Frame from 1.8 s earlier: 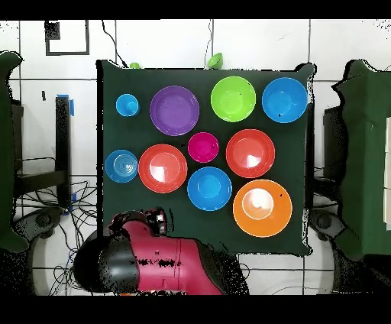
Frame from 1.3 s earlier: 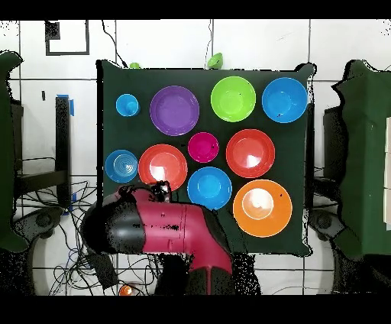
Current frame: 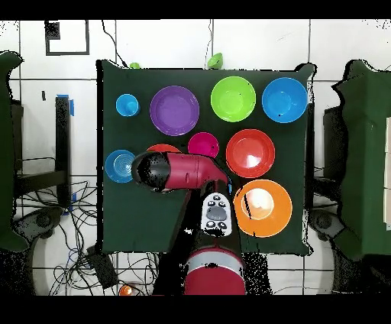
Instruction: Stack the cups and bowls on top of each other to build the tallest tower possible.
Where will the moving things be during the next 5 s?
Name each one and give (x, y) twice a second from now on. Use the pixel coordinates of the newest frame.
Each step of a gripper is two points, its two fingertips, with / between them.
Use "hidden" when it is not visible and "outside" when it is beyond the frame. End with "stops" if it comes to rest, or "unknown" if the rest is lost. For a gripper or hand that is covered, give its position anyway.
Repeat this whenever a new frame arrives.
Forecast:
small pink bowl: (203, 147) (203, 147) (203, 147) (203, 147) (205, 147) (211, 146) hidden hidden (211, 146) stops
robot gripper: (162, 167)/(179, 168) (175, 162)/(191, 163) (181, 159)/(196, 160) (180, 156)/(195, 157) (181, 153)/(196, 154) (181, 149)/(196, 150) (185, 146)/(201, 147) (196, 147)/(212, 148) (200, 148)/(216, 149) (196, 147)/(211, 148) (191, 147)/(207, 148)

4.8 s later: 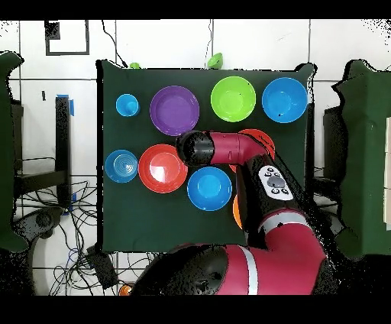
small pink bowl: (211, 146) (211, 146) hidden hidden (211, 146) (211, 146) hidden hidden (205, 145) (201, 149) (201, 146)
robot gripper: (194, 147)/(209, 148) (188, 147)/(203, 148) (186, 146)/(201, 147) (185, 146)/(200, 147) (188, 142)/(204, 144) (191, 144)/(206, 145) (191, 146)/(206, 147) (188, 148)/(204, 149) (185, 151)/(199, 152) (185, 154)/(190, 154) (185, 151)/(189, 151)

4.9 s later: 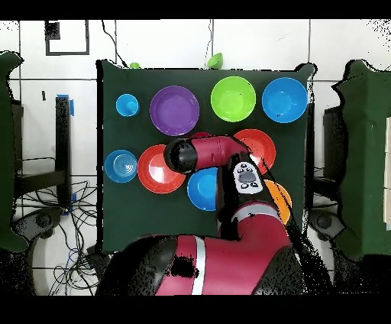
small pink bowl: (201, 147) (202, 140) (208, 140) (213, 144) hidden hidden hidden hidden hidden (173, 190) hidden
robot gripper: (185, 152)/(189, 152) (186, 147)/(190, 146) (192, 146)/(195, 145) (194, 149)/(198, 148) (182, 149)/(186, 148) (166, 158)/(169, 158) (158, 176)/(162, 175) (153, 189)/(157, 188) (152, 195)/(155, 194) stops

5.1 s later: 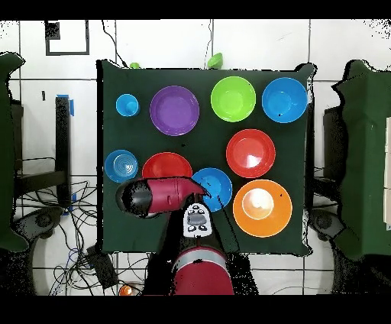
small pink bowl: hidden (162, 183) (164, 180) (170, 171) (178, 164) (186, 168) (192, 169) hidden hidden (260, 190) (253, 219)
robot gripper: (153, 194)/(157, 194) (147, 189)/(151, 188) (148, 186)/(152, 185) (155, 178)/(159, 177) (163, 172)/(167, 171) (170, 174)/(174, 173) (176, 175)/(180, 174) (195, 171)/(199, 171) (243, 178)/(247, 178) (239, 194)/(244, 195) (231, 222)/(236, 224)

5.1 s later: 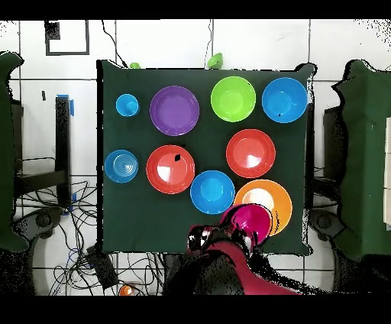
small pink bowl: (251, 225) (259, 259) (282, 267) (304, 271) (322, 271) (337, 270) (340, 270) (340, 268) (337, 264) (332, 258) (321, 246)
robot gripper: (229, 228)/(234, 229) (233, 262)/(239, 263) (253, 272)/(260, 274) (275, 276)/(281, 277) (294, 275)/(301, 276) (308, 274)/(315, 275) (312, 273)/(318, 273) (316, 271)/(322, 271) (314, 267)/(320, 266) (310, 262)/(315, 261) (300, 251)/(305, 250)

